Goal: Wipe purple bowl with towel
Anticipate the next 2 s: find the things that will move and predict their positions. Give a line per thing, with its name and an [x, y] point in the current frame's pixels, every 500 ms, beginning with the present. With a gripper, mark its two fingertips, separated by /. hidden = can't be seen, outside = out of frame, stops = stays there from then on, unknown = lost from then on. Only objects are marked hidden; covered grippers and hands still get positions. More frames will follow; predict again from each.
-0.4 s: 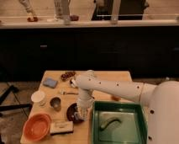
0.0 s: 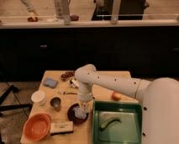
light blue towel: [80, 113] [75, 113] [72, 113] [72, 117] [78, 120]
robot's right gripper: [84, 112]/[83, 112] [77, 109]/[76, 109] [69, 109]/[68, 109] [70, 118]/[68, 118] [79, 121]/[78, 121]

